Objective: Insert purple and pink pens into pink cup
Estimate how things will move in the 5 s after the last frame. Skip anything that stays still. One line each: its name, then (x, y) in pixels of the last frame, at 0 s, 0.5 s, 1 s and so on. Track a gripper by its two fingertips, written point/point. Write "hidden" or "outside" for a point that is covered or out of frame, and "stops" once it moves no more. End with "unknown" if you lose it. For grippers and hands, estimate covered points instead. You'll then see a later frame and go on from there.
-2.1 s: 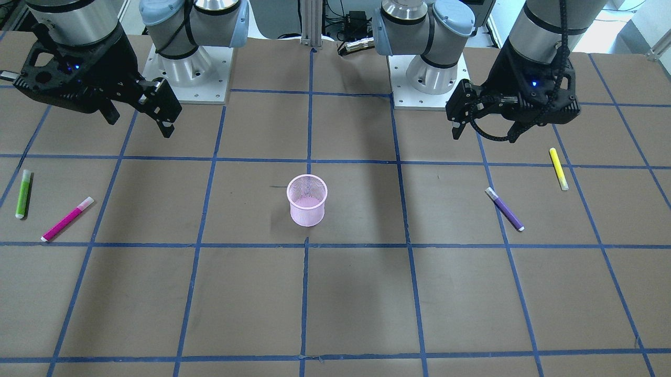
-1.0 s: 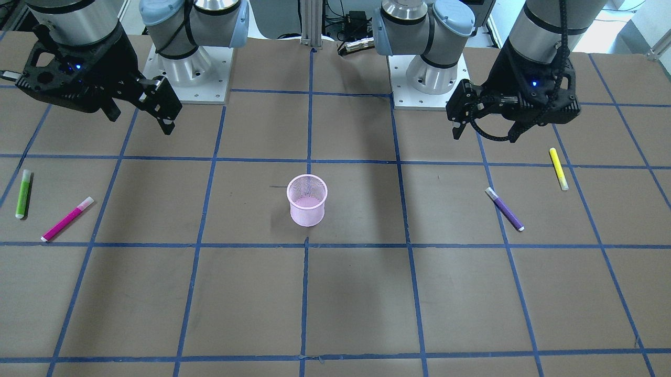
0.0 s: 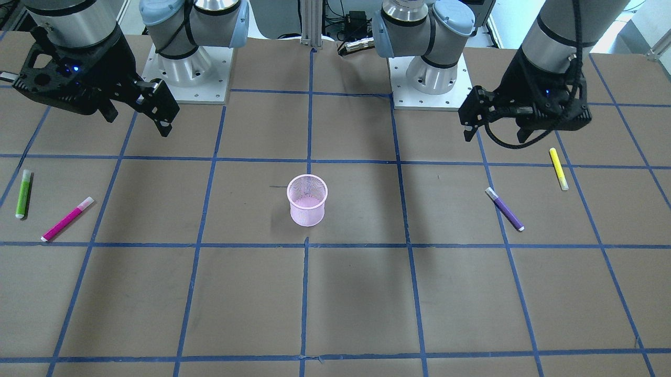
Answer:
pink pen: (67, 219) (67, 219) (67, 219) (67, 219) (67, 219) (67, 219) (67, 219) (67, 219) (69, 219) (73, 226) (98, 229)
robot's left gripper: (516, 140)/(468, 138) (546, 165)/(509, 172) (545, 201)/(514, 211) (533, 211)/(505, 221) (526, 211)/(499, 221) (524, 216)/(499, 226) (520, 217)/(499, 225) (512, 219)/(505, 222) (515, 222)/(510, 224) stops
robot's right gripper: (167, 132)/(117, 119) (167, 135)/(118, 122) (135, 173)/(95, 151) (69, 220)/(43, 191) (32, 232)/(10, 204) (41, 243)/(19, 219) (55, 251)/(35, 228) (59, 249)/(42, 229) (59, 245)/(50, 233) (54, 247)/(51, 242) (38, 255)/(35, 249)

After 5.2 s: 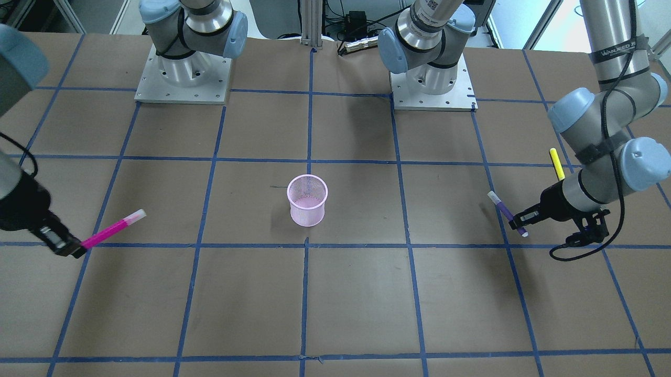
pink pen: (111, 230) (185, 214) (259, 197) (297, 191) (301, 195) (304, 198) stops
purple pen: (507, 214) (496, 212) (485, 211) (478, 209) (475, 205) (472, 203) (461, 200) (421, 190) (381, 181) (345, 173) (333, 177)
robot's left gripper: (516, 224)/(511, 226) (504, 226)/(499, 228) (494, 224)/(488, 225) (484, 221)/(477, 221) (483, 217)/(476, 217) (479, 215)/(473, 215) (478, 215)/(471, 215) (463, 214)/(456, 214) (398, 201)/(389, 199) (341, 181)/(332, 179) (325, 174)/(316, 173)
robot's right gripper: (80, 253)/(75, 248) (200, 231)/(193, 226) (265, 205)/(258, 200) (284, 204)/(277, 199) (290, 204)/(284, 199) (291, 199)/(285, 195) (308, 198)/(284, 181) (284, 196)/(241, 176) (216, 180)/(168, 168) (182, 158)/(131, 152) (171, 149)/(120, 144)

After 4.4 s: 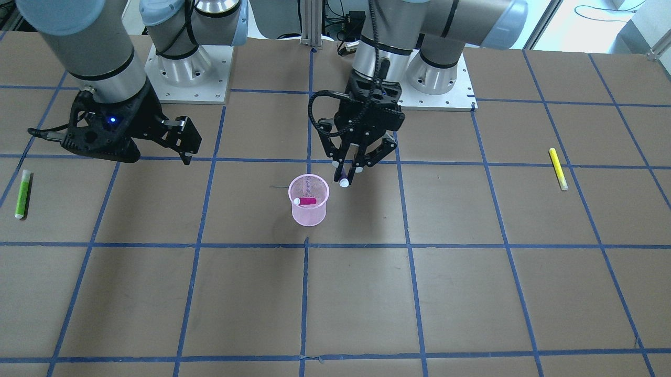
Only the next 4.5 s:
purple pen: (347, 173) (335, 177) (323, 180) (314, 185) (307, 190) (306, 195) (309, 201) stops
robot's left gripper: (348, 183)/(338, 181) (327, 173)/(318, 172) (324, 185)/(315, 184) (318, 201)/(309, 201) (307, 202)/(299, 202) (308, 204)/(300, 203) (317, 205)/(297, 203) (347, 206)/(302, 204) (429, 195)/(377, 198) (486, 169)/(438, 173)
robot's right gripper: (188, 160)/(138, 152) (170, 152)/(119, 147) (192, 139)/(140, 137) (195, 138)/(143, 137) (194, 137)/(142, 135) stops

